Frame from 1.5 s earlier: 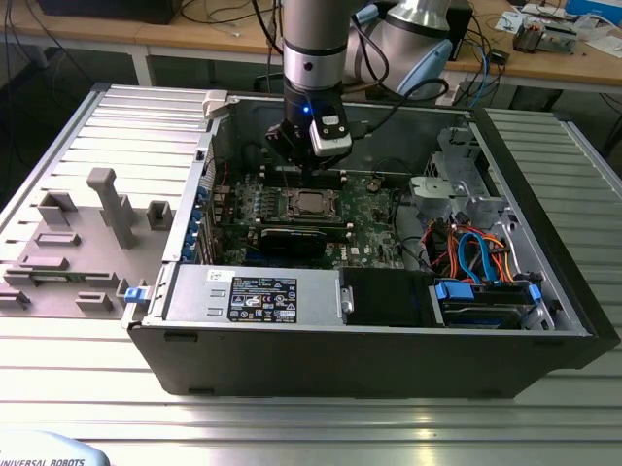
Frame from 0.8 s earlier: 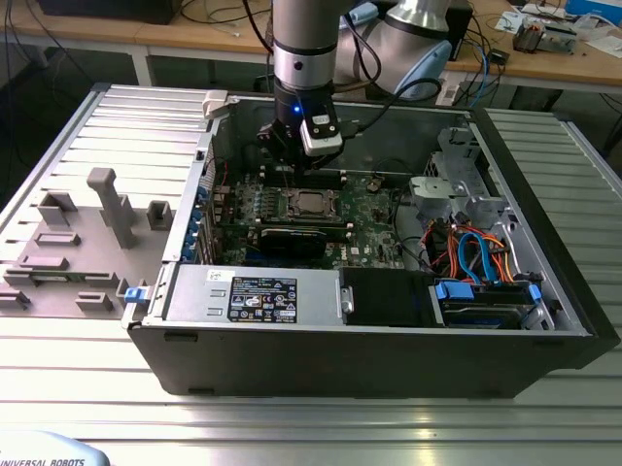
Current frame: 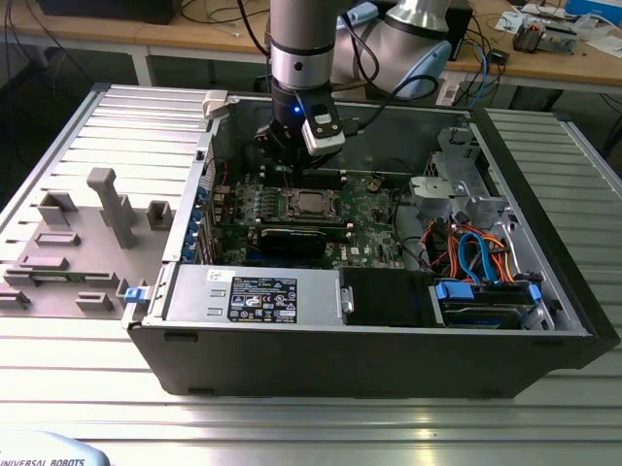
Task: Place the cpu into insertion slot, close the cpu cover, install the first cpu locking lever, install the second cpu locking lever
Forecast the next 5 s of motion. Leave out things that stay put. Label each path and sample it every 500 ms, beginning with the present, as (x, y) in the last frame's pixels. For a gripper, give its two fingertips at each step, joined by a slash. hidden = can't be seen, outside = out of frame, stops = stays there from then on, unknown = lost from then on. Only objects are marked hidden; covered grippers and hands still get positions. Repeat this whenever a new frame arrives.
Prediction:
gripper: (297, 184)/(297, 184) (294, 184)/(294, 184) (285, 183)/(285, 183) (277, 182)/(277, 182) (274, 182)/(274, 181) (274, 178)/(273, 178) (274, 175)/(273, 175) (271, 173)/(271, 173) (271, 170)/(271, 170) stops

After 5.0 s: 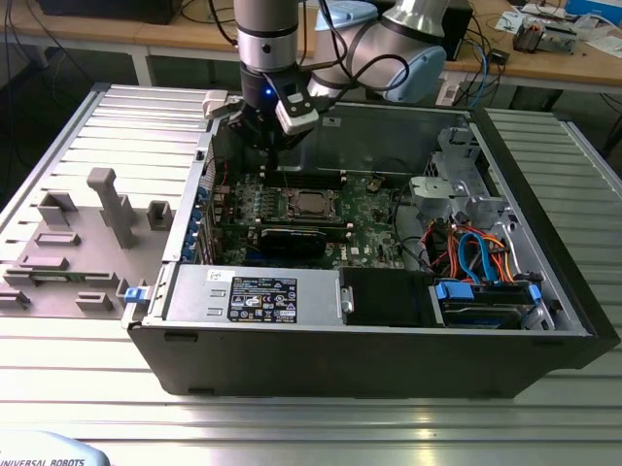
first metal CPU locking lever: (286, 180) (292, 180) (298, 181) (304, 181) stops
gripper: (273, 167)/(273, 167) (276, 167)/(276, 167) (284, 167)/(284, 167) (296, 169)/(295, 169) (302, 171)/(302, 171) (306, 175)/(305, 175) (306, 177)/(306, 177) (308, 178)/(308, 178) (309, 179)/(309, 179) stops

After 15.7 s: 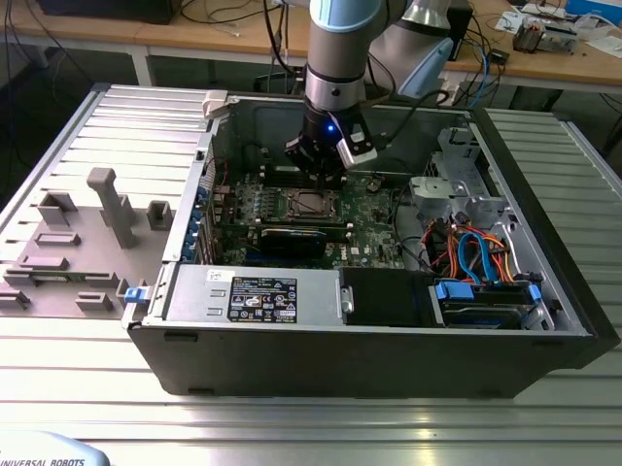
gripper: (319, 190)/(319, 190) (320, 194)/(319, 194) (320, 198)/(319, 198) (320, 196)/(320, 196) (321, 192)/(320, 191) (321, 189)/(321, 189) (321, 193)/(321, 193) (321, 199)/(321, 199) (322, 204)/(321, 204) stops

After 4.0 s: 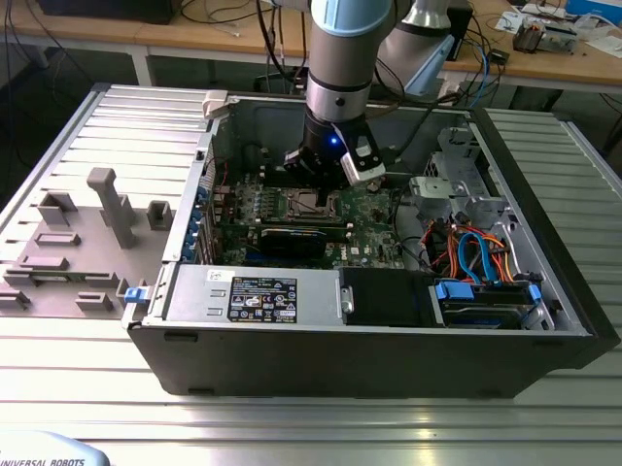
gripper: (322, 204)/(321, 204) (322, 204)/(322, 204) (322, 205)/(322, 205) (321, 205)/(321, 205) (313, 210)/(313, 210) (304, 213)/(303, 213) (301, 216)/(301, 216) stops

